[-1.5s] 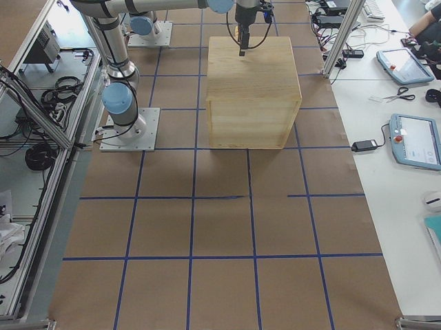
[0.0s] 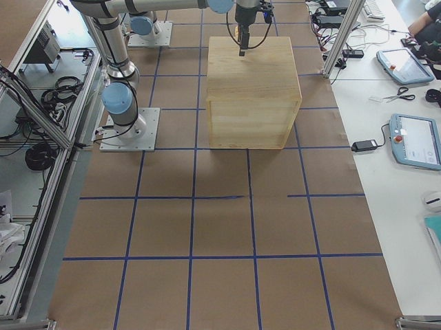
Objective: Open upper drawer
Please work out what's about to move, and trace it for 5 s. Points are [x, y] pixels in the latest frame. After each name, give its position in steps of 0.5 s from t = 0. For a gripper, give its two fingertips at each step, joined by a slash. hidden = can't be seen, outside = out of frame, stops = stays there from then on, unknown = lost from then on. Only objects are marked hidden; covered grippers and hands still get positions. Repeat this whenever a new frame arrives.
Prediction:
robot's left gripper: outside outside outside outside [246, 5]/[247, 13] [249, 23]/[251, 29] [248, 33]/[250, 40] [250, 40]/[251, 46] [249, 43]/[250, 49] [248, 44]/[249, 50] [248, 46]/[249, 52]

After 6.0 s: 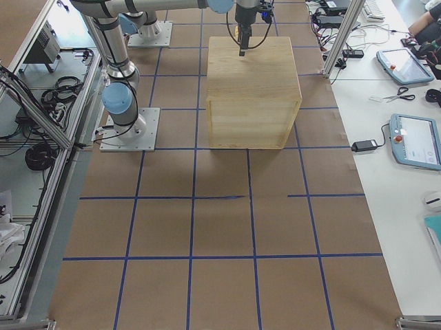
wooden upper drawer: hidden hidden hidden [250, 63] [250, 60] [250, 56] [249, 53] [249, 50] [249, 47] stops
robot's left gripper: [249, 45]/[250, 52] [251, 43]/[251, 50] [252, 42]/[253, 49] [252, 39]/[253, 46] [253, 34]/[254, 42] [254, 31]/[255, 39] [255, 28]/[256, 36] [255, 25]/[256, 33] [255, 23]/[256, 31] [255, 20]/[255, 29] [255, 17]/[255, 26]

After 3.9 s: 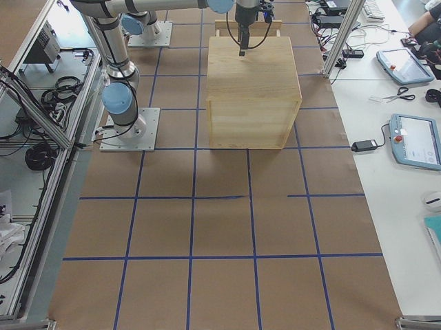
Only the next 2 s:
robot's left gripper: [255, 23]/[256, 31] [255, 21]/[255, 29] [255, 18]/[255, 26] [251, 9]/[251, 18] outside

